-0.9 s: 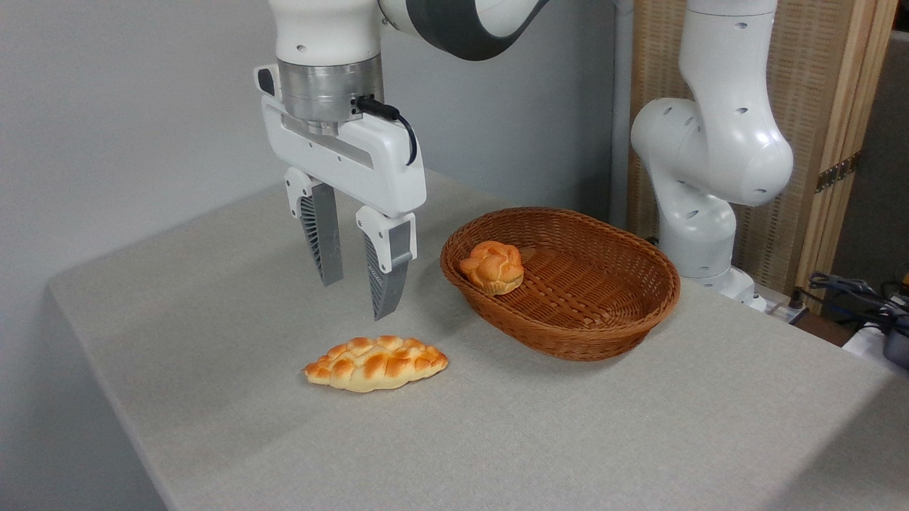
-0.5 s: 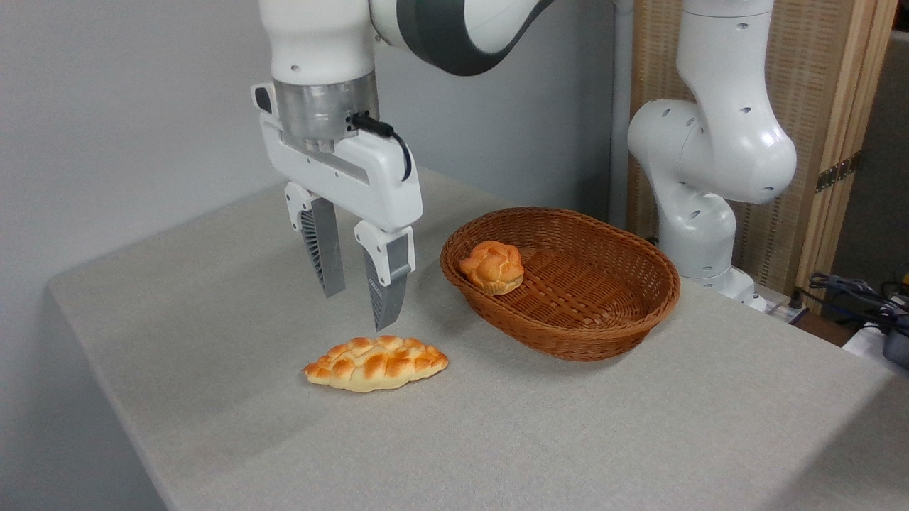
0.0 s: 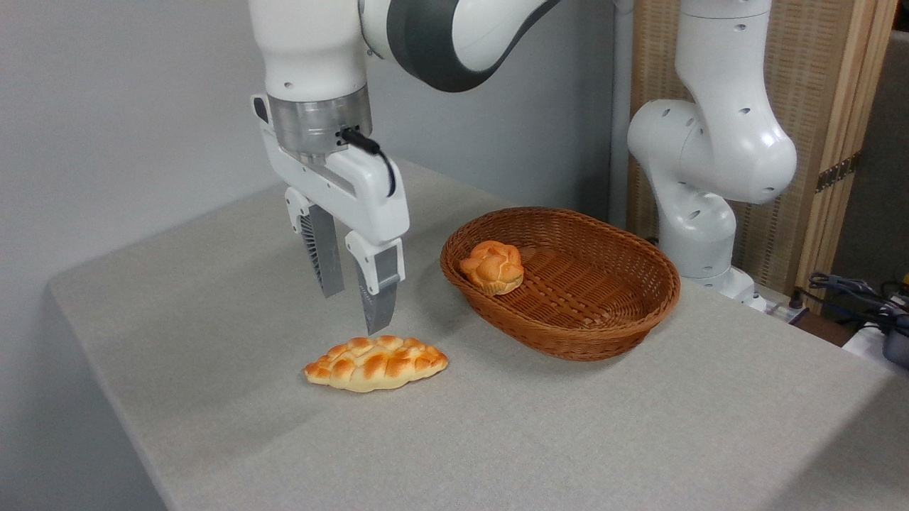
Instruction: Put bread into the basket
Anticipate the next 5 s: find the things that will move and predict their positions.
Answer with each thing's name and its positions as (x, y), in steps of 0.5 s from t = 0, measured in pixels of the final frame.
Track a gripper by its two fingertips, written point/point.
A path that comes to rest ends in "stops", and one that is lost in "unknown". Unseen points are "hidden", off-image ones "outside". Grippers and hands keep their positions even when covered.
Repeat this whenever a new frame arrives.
braided bread loaf: (375, 363) (375, 363) (375, 362) (373, 348) (373, 336) (374, 335) (374, 329) (376, 315) (412, 258) (507, 238) (544, 258)
robot gripper: (378, 331)/(334, 292) (381, 352)/(362, 321) (374, 386)/(367, 342) (368, 386)/(364, 340) (369, 371)/(365, 325) (372, 363)/(368, 324) (372, 339)/(369, 315) (375, 321)/(372, 301) (411, 263)/(406, 248) (505, 241)/(498, 229) (543, 251)/(528, 236)

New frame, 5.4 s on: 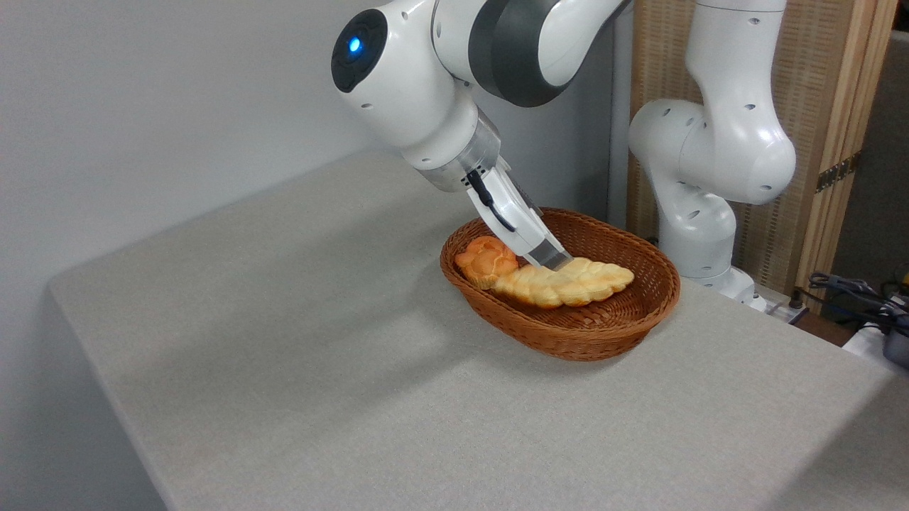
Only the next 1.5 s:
robot gripper: (561, 265)/(540, 246) (510, 275)/(487, 251) (441, 291)/(408, 257) (413, 305)/(368, 267)

